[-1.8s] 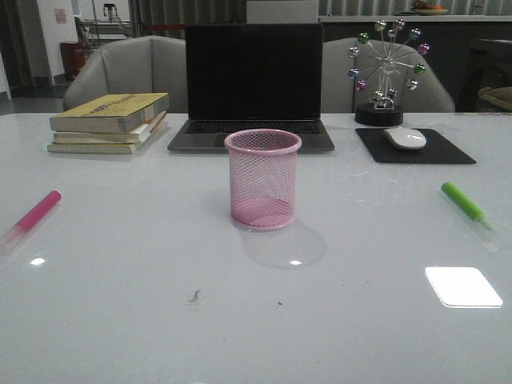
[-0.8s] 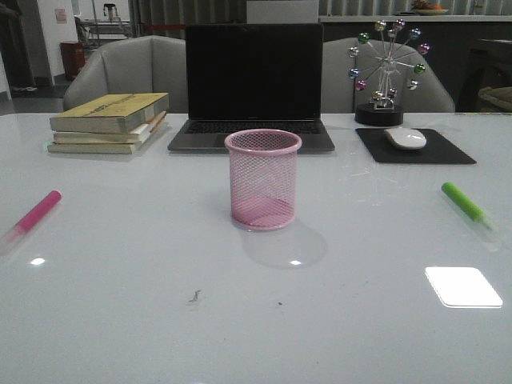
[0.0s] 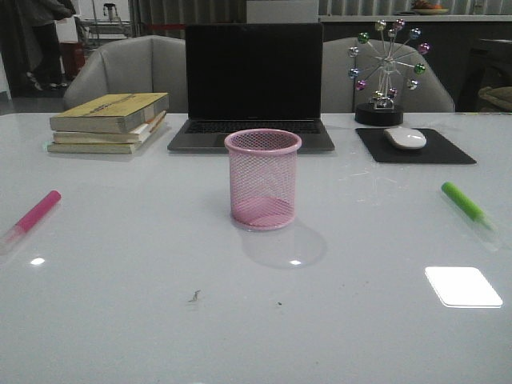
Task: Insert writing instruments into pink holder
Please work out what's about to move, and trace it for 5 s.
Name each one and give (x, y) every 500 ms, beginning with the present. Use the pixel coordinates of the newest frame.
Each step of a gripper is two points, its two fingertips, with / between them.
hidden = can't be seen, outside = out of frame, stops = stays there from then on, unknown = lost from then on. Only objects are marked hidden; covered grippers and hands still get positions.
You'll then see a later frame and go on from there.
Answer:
robot's right gripper: outside outside outside outside outside outside outside outside (510, 122)/outside (483, 184)/outside (461, 203)/(492, 203)

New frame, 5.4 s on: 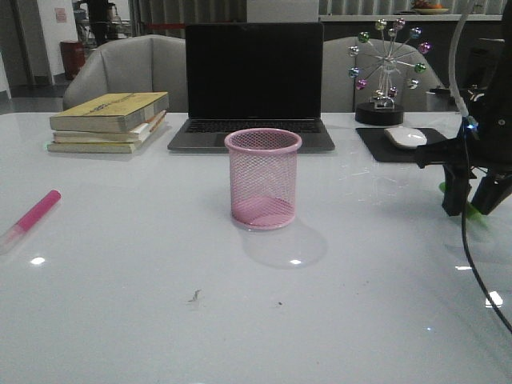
green highlighter pen: (466, 209) (467, 208) (395, 135) (294, 34) (263, 51) (248, 87) (237, 121) (253, 156) (256, 162) stops
robot's right gripper: (459, 220)/(489, 220) (466, 223)/(490, 223) (396, 139)/(416, 138) (288, 30)/(308, 30) (253, 61)/(274, 61) (244, 94)/(264, 93) (226, 112)/(247, 109) (231, 104)/(256, 99) outside outside outside

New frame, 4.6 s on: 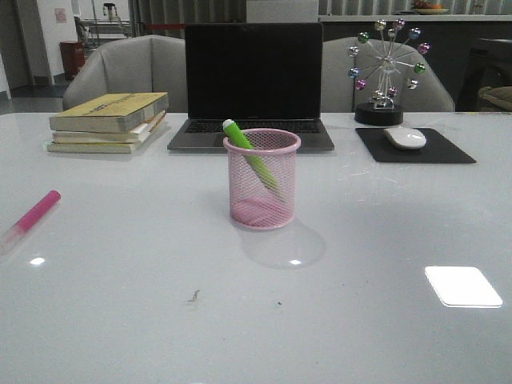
pink highlighter pen: (30, 219) (30, 219) (30, 219) (30, 219) (30, 219) (30, 219) (30, 219) (30, 219) (30, 219) (34, 219) (42, 216)
robot's left gripper: outside outside outside outside outside outside outside outside/(13, 146) (22, 194)/(50, 194) (26, 220)/(54, 220) (23, 220)/(51, 221)

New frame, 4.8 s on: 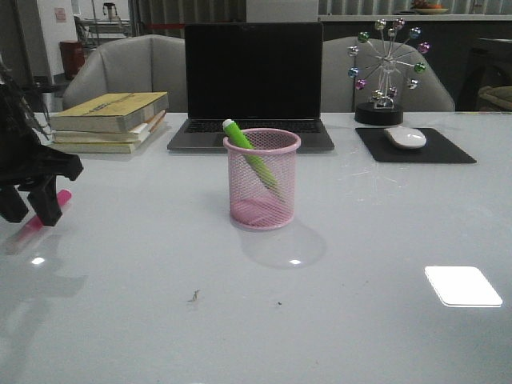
pink highlighter pen: (39, 219) (48, 212) (56, 204) (91, 165) (168, 76) (234, 12) (258, 56) (265, 73) (272, 90) (273, 141) (273, 155)
robot's left gripper: (25, 219)/(53, 220) (22, 234)/(49, 236) (29, 237)/(46, 238) (86, 124)/(101, 124) outside outside (258, 75)/(273, 71) (260, 104)/(275, 101) (270, 118)/(285, 116) (264, 116)/(287, 114) (207, 19)/(232, 13)

